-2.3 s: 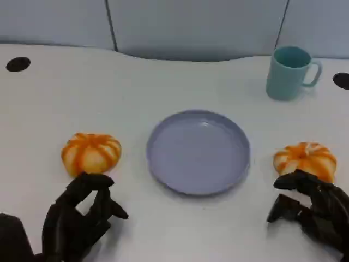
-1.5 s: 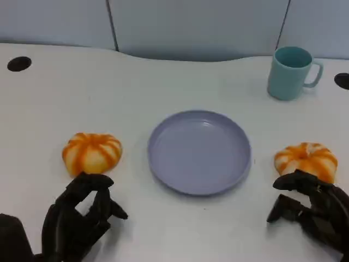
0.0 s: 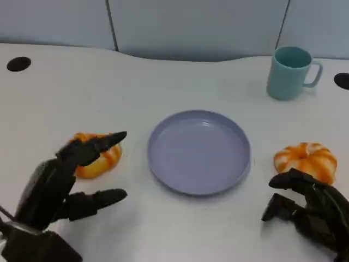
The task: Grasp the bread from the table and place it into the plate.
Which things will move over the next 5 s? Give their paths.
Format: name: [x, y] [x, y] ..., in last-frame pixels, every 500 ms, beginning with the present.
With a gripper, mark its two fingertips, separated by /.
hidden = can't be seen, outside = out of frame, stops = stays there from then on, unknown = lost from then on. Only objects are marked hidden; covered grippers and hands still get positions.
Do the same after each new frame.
round orange-striped bread: [92, 154] [92, 154] [92, 154] [92, 154] [92, 154] [92, 152] [92, 150] [91, 149] [91, 153] [93, 151] [103, 115]
left gripper: [127, 193]/[127, 133] [116, 189]/[119, 126] [106, 184]/[111, 120] [97, 178]/[105, 116] [94, 174]/[106, 116] [93, 173]/[108, 119] [93, 171]/[110, 126] [92, 171]/[111, 133] [97, 173]/[110, 141] [104, 170]/[111, 143] [115, 138]/[121, 109]
right gripper: [263, 220]/[269, 184] [261, 221]/[268, 185] [260, 222]/[267, 186] [260, 222]/[267, 186] [261, 223]/[268, 187] [263, 227]/[270, 191] [266, 233]/[272, 195] [268, 237]/[274, 198] [268, 236]/[274, 198] [267, 233]/[273, 195] [264, 227]/[270, 190]

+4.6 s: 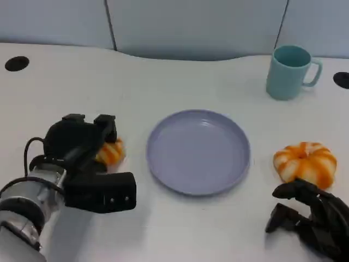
round orange-striped bread: [95, 149] [105, 106] [157, 105] [176, 123] [195, 141] [194, 148] [190, 151] stops
left gripper: [106, 168]/[112, 141] [117, 131]/[123, 102] [162, 131]/[173, 105] [179, 147]/[192, 124] [195, 163]/[211, 143] [195, 167]/[220, 137] [192, 169]/[224, 126] [194, 163]/[224, 106] [176, 155]/[198, 93] [155, 149]/[162, 86] [135, 156]/[135, 103]
right gripper: [267, 231]/[273, 194] [263, 226]/[270, 189] stops

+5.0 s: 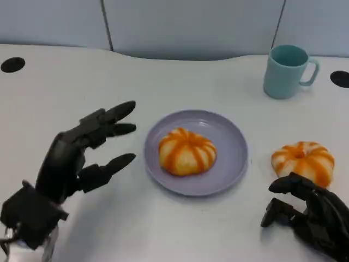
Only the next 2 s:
left gripper: [135, 156]/[135, 103] [113, 169]/[121, 141] [109, 183]/[115, 164] [108, 190]/[113, 178] [111, 189]/[115, 177]
right gripper: [262, 226]/[269, 189] [261, 226]/[267, 189] [262, 227]/[268, 190] [266, 226]/[272, 188] [270, 223]/[276, 185]

